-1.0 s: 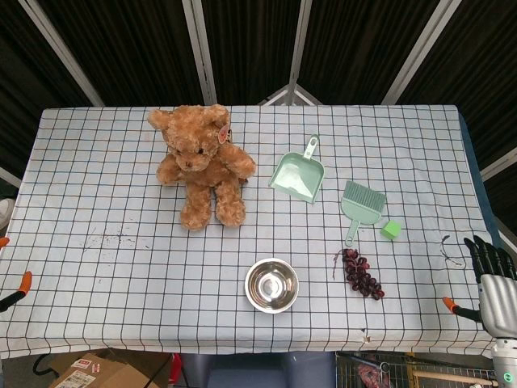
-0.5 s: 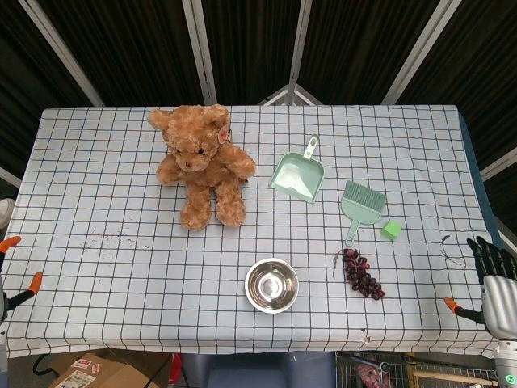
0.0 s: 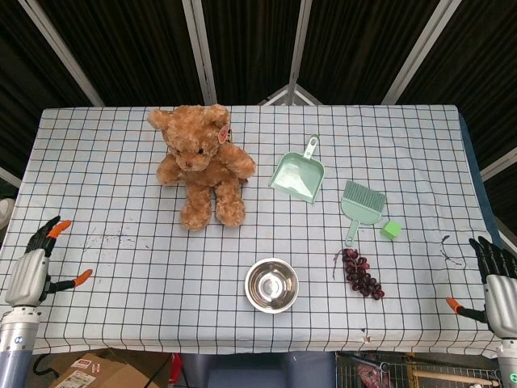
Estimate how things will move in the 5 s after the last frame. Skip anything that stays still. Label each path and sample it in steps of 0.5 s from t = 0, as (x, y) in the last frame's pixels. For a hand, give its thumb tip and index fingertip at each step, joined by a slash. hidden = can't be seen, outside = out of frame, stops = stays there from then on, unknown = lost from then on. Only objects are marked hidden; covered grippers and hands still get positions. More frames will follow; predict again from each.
left hand: (91, 271)/(69, 221) (135, 226)/(117, 181) (151, 185)/(134, 150) (163, 173)/(153, 149) (170, 171)/(164, 154) (175, 172)/(168, 157) (176, 171)/(168, 157) (175, 172)/(167, 159) (177, 173)/(168, 160) (173, 175)/(165, 160) (162, 177)/(151, 150)

